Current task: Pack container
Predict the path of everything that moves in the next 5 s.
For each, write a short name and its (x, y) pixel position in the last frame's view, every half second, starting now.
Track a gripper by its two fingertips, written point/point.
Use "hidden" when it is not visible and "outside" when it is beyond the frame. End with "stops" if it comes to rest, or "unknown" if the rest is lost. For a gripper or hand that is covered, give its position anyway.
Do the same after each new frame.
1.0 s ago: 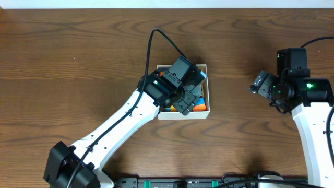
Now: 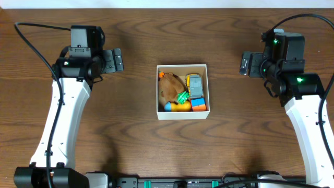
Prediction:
left gripper: (83, 63)/(121, 61) (76, 68)/(113, 66) (81, 114)/(115, 111) (82, 116)/(116, 113) (82, 118)/(116, 115) (82, 118)/(116, 115) (82, 118)/(116, 115) (82, 116)/(116, 113) (82, 112)/(115, 110) (83, 107)/(114, 106) (83, 106)/(114, 105)
right gripper: (242, 65)/(279, 67) (253, 73)/(289, 76) (253, 112)/(285, 116) (252, 115)/(284, 119) (252, 115)/(283, 119) (249, 107)/(279, 110) (244, 103)/(273, 103) stops

